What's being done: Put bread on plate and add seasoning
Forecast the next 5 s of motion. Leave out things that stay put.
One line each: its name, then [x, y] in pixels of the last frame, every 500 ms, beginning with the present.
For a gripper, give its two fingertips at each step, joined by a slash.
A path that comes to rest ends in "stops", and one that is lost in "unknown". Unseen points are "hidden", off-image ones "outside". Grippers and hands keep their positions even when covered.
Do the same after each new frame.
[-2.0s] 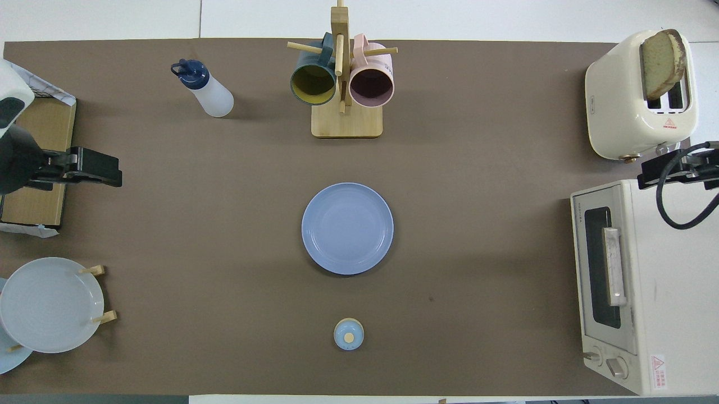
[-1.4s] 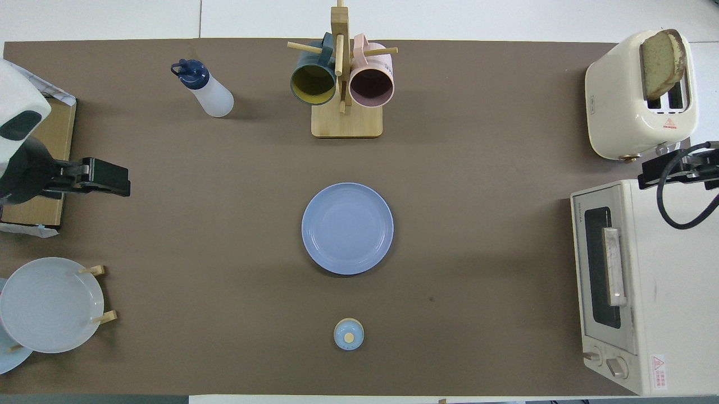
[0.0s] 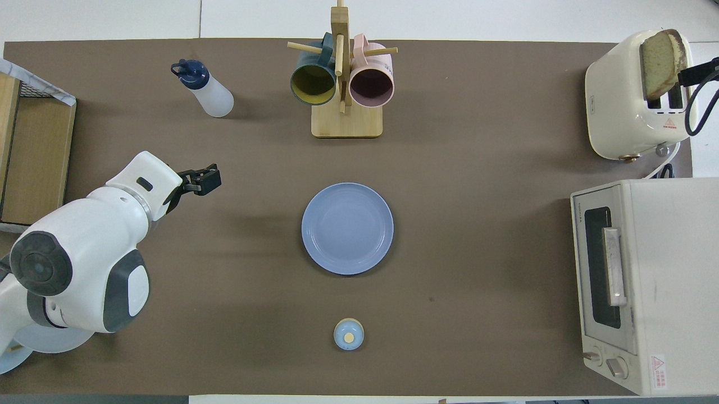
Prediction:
slice of bread: [661, 67] [661, 67] [662, 67] [664, 66] [672, 61] [680, 65] [621, 106] [510, 170] [422, 199] [368, 207] [340, 212]
robot's left gripper: [212, 166]/[168, 167] [224, 158]/[183, 159] [234, 147]/[194, 146] [227, 134]/[186, 131] [230, 119]/[190, 116] [222, 99]/[181, 97] [223, 97]/[183, 94] [225, 89]/[185, 88] [225, 83]/[185, 83] stops
robot's right gripper: outside/[684, 77] [708, 51]/[655, 67] [695, 64]/[658, 74] [681, 70]/[675, 72] [690, 63]/[686, 65] outside/[715, 59] [652, 106]/[647, 108] [532, 173]/[528, 174] [436, 207]/[432, 208] [345, 221]/[342, 221] [355, 222]/[351, 222]

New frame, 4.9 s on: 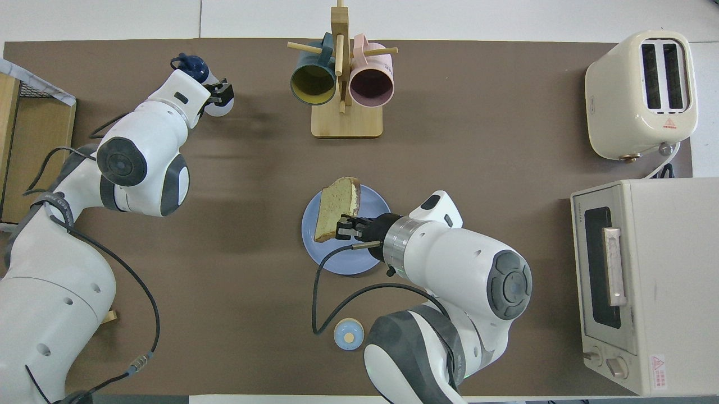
slice of bread: [337, 210] [348, 217] [353, 220] [352, 223] [352, 224] stops
squeeze bottle with blue cap: [208, 86] [206, 86] [202, 81] [196, 74] [193, 78] [190, 86] [188, 98] [177, 125] [155, 161] [155, 201] [172, 230]
robot's left gripper: [222, 80]/[185, 82] [218, 79]/[191, 81] [213, 74]/[192, 75] [208, 68]/[186, 69] [200, 66]/[177, 68] [197, 74]/[172, 76] [205, 94]/[179, 93] [194, 128]/[167, 121] [172, 168]/[146, 153] [169, 213]/[147, 190] [185, 250]/[170, 222]
robot's right gripper: [348, 220]/[344, 220] [359, 230]/[356, 230] [366, 236]/[364, 236] [367, 240]/[364, 240] [356, 248]/[353, 248] [363, 242]/[360, 243] [374, 240]/[358, 241] [388, 236]/[356, 239] [409, 210]/[375, 219] [464, 168]/[433, 187] [504, 165]/[473, 182]

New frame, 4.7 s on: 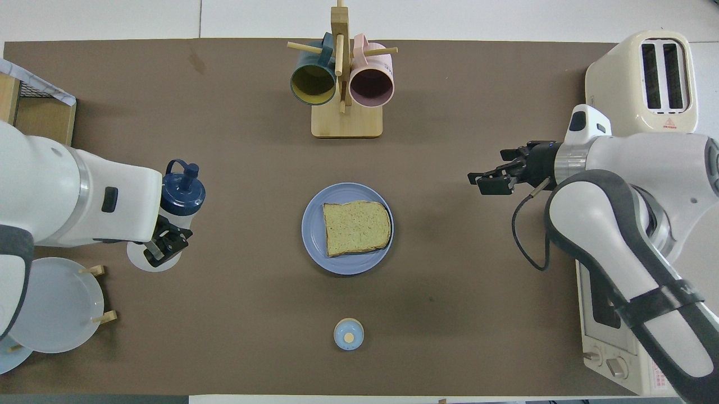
squeeze bottle with blue cap: [169, 221] [175, 238] [188, 254] [195, 261] [199, 267] [200, 269] [200, 270] [202, 269] stops
robot's left gripper: [184, 235]/[166, 209] [182, 258]/[170, 228] [193, 272]/[186, 242] [197, 276]/[195, 247] [207, 283]/[205, 254] [209, 285]/[207, 255] [211, 285]/[209, 256] [214, 285]/[212, 256] stops
robot's right gripper: [502, 157]/[472, 178] [490, 184]/[454, 194] [422, 229]/[378, 227] [334, 265]/[289, 259] [277, 249]/[238, 249] [267, 235]/[237, 234] [258, 244]/[228, 244] [260, 245]/[232, 245] [256, 245]/[238, 245] stops

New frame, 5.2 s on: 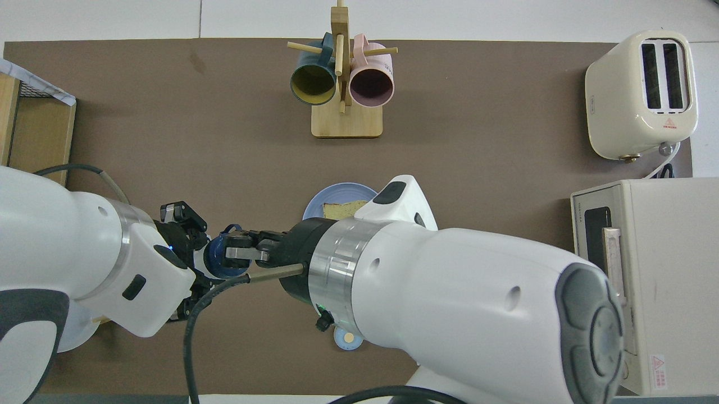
robot's right gripper: [251, 238]/[242, 238] [255, 234]/[245, 234] [257, 235]/[248, 235] [258, 234]/[249, 234] [258, 232]/[249, 230] [259, 230]/[250, 229] [262, 229]/[252, 229] [263, 228]/[253, 227] [266, 214]/[258, 213] [276, 204]/[266, 202] [318, 201]/[260, 192]

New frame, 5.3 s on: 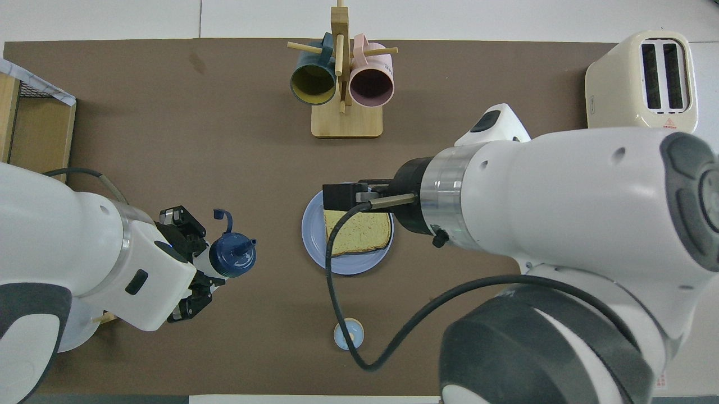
squeeze bottle with blue cap: [209, 265] [226, 268] [230, 263] [245, 253] [273, 246] [309, 244] [320, 242] [312, 245] [303, 246] [295, 243] [289, 237]
robot's left gripper: [217, 279]/[214, 256] [232, 285]/[227, 263] [226, 280]/[221, 258] [241, 271]/[234, 250] [259, 260]/[253, 241] [285, 250]/[280, 231] [291, 244]/[286, 226] [294, 245]/[290, 227] [295, 251]/[293, 235] [282, 249]/[281, 233] [275, 242]/[275, 226]
robot's right gripper: [385, 193]/[326, 194] [522, 193]/[466, 192] [621, 195]/[559, 191] [657, 186]/[590, 184] [681, 184]/[615, 184] [699, 183]/[633, 185] [699, 169]/[633, 171] stops

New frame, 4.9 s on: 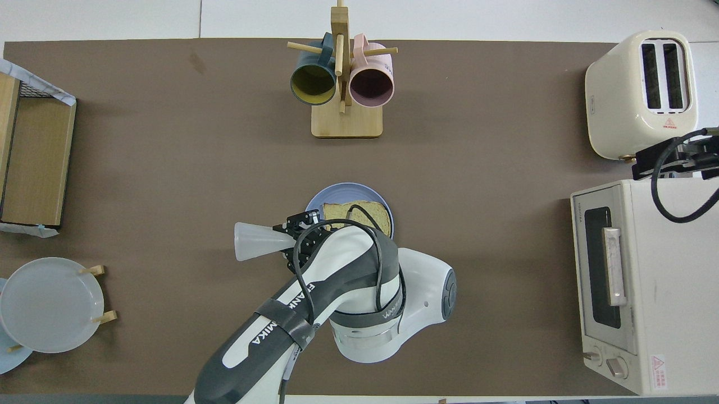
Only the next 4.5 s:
squeeze bottle with blue cap: [291, 239] [277, 226] [279, 227] [293, 239] [302, 253] [269, 225] [273, 225] [306, 248] [296, 243] [263, 220]
robot's left gripper: [276, 243]/[276, 227] [262, 227]/[261, 211] [257, 221]/[257, 205] [282, 245]/[283, 229] [294, 260]/[296, 244] [247, 222]/[246, 206] [257, 223]/[256, 207] [297, 256]/[299, 240] [282, 247]/[283, 231] [247, 218]/[244, 202]

